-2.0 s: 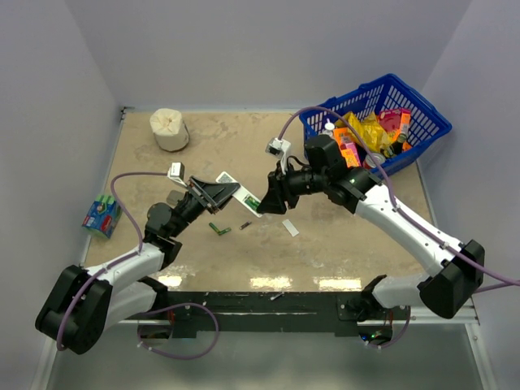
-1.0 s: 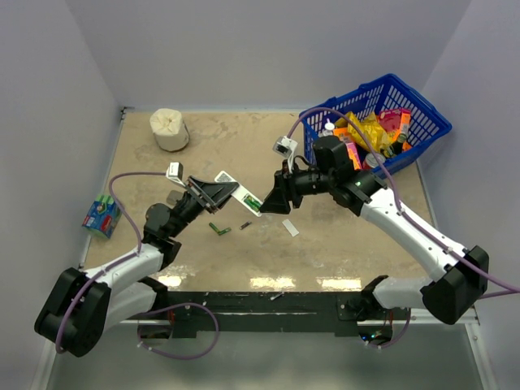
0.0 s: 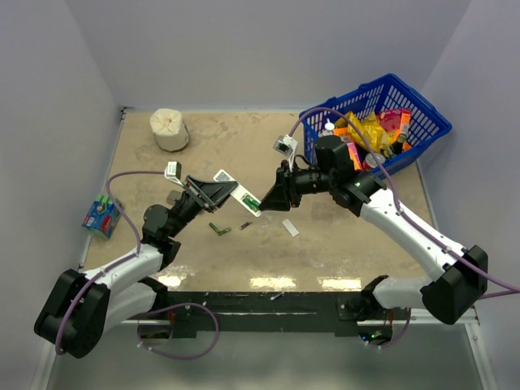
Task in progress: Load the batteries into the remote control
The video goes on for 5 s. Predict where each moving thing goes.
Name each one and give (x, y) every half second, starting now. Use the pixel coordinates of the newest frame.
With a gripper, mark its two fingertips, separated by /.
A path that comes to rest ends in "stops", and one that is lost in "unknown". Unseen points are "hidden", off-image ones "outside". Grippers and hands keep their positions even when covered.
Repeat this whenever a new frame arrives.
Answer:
robot's left gripper: (237, 184)/(236, 182) (237, 183)/(236, 182) (237, 184)/(237, 182) (238, 186)/(237, 183) (243, 180)/(244, 178) stops
robot's right gripper: (259, 207)/(261, 203) (259, 206)/(260, 203) (259, 206)/(263, 201) (267, 202)/(271, 187) (267, 210)/(265, 199) (264, 212)/(262, 203) (262, 213)/(260, 205) (259, 212)/(258, 206) (254, 209)/(254, 209) (247, 208)/(247, 208) (252, 202)/(250, 196)

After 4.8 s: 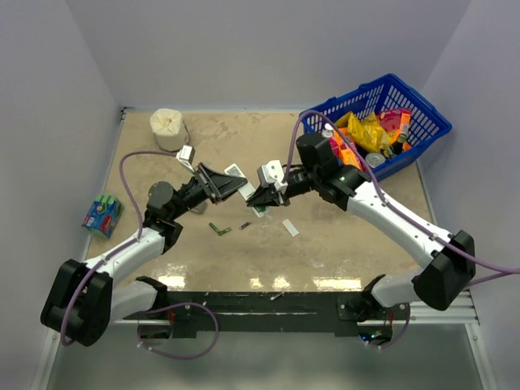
robot's right gripper: (247, 204)/(247, 202) (260, 204)/(259, 195) (265, 209)/(262, 200) (263, 210)/(261, 201) (261, 211)/(259, 203) (259, 210)/(258, 205) (257, 209)/(257, 208) (259, 208)/(258, 202) (259, 212)/(257, 204) stops

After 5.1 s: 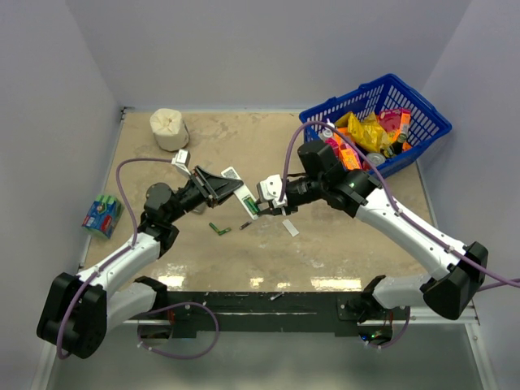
white remote control: (241, 193) (241, 193) (240, 194) (240, 191) (240, 190) (241, 192) (238, 184) (229, 176) (227, 173) stops
robot's left gripper: (242, 184)/(242, 182) (242, 184)/(242, 182) (242, 185)/(242, 182) (241, 182)/(241, 180) (242, 181)/(242, 179) (241, 183)/(242, 181) (235, 175)/(235, 173) (225, 167)/(224, 165) (223, 164)/(223, 162) stops
robot's right gripper: (257, 213)/(254, 205) (255, 215)/(252, 207) (251, 215)/(250, 209) (247, 213)/(246, 211) (241, 210)/(241, 210) (244, 208)/(243, 201) (252, 185)/(262, 160) (256, 186)/(272, 183) (251, 177)/(262, 177) (248, 180)/(255, 180) (248, 181)/(253, 180)

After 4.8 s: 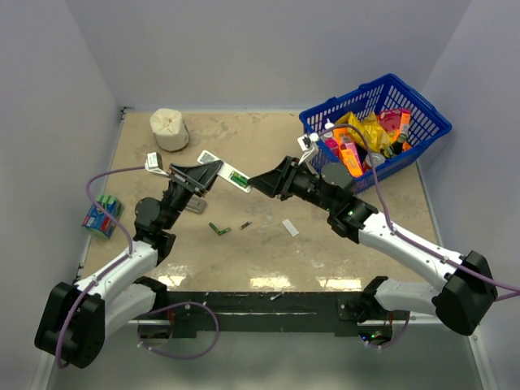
white remote control: (225, 171) (224, 171) (221, 171) (221, 179) (213, 193) (214, 200) (214, 201) (215, 202) (218, 206) (223, 210) (228, 210)
robot's left gripper: (222, 162)/(221, 161) (221, 162)/(220, 160) (220, 161)/(219, 159) (216, 169)/(217, 168) (209, 184)/(212, 183) (210, 191)/(214, 190) (211, 192)/(215, 191) (211, 192)/(215, 191) (212, 193)/(216, 192) (218, 202)/(222, 200) (224, 202)/(227, 200)
robot's right gripper: (248, 180)/(254, 180) (248, 181)/(252, 180) (246, 183)/(248, 182) (250, 178)/(269, 169) (283, 215)/(305, 207) (291, 236)/(302, 231) (292, 239)/(301, 234) (291, 237)/(300, 232) (291, 236)/(297, 233) (286, 231)/(292, 228) (269, 226)/(274, 222)

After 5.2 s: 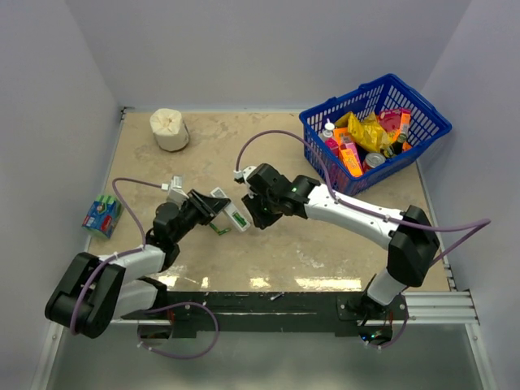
white remote control: (231, 210) (231, 207) (231, 205) (231, 204) (232, 203) (231, 204) (235, 208) (252, 218) (280, 225) (282, 231) (284, 236)
robot's left gripper: (226, 201)/(229, 199) (227, 196)/(229, 194) (229, 195)/(230, 193) (229, 194)/(230, 192) (230, 194)/(231, 192) (231, 195)/(232, 193) (225, 195)/(227, 194) (251, 208)/(254, 208) (281, 218)/(284, 218) (282, 228)/(293, 226) (229, 215)/(252, 210)
robot's right gripper: (257, 223)/(262, 219) (249, 222)/(254, 217) (250, 225)/(254, 220) (250, 223)/(255, 219) (253, 224)/(256, 220) (252, 218)/(255, 215) (254, 216)/(271, 204) (265, 213)/(287, 202) (279, 214)/(301, 204) (282, 217)/(304, 207) (281, 218)/(304, 207)

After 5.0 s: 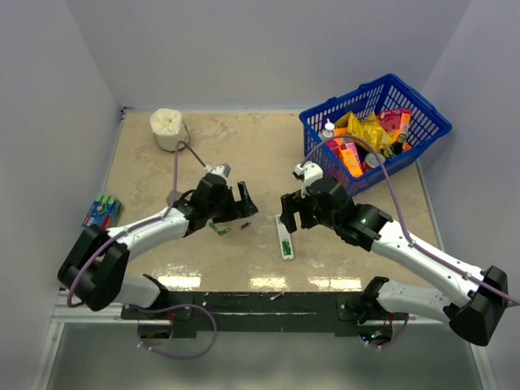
grey remote control: (187, 202) (187, 202) (187, 202) (187, 202) (187, 202) (187, 202) (187, 202) (186, 204) (186, 206) (186, 207) (179, 216)
robot's left gripper: (233, 215)/(256, 210) (164, 251)/(187, 233) (158, 253)/(180, 235) (171, 221)/(190, 202) (171, 206)/(191, 188) (171, 209)/(190, 195) (164, 204)/(181, 193) (161, 208)/(182, 197) (135, 179)/(162, 164) stops
robot's right gripper: (281, 218)/(304, 207) (278, 223)/(299, 210) (275, 224)/(295, 210) (262, 221)/(279, 207) (259, 225)/(275, 209) (259, 226)/(274, 210) (260, 230)/(275, 215) (254, 230)/(268, 212) (216, 218)/(222, 195) (196, 214)/(197, 198) (188, 225)/(187, 213)

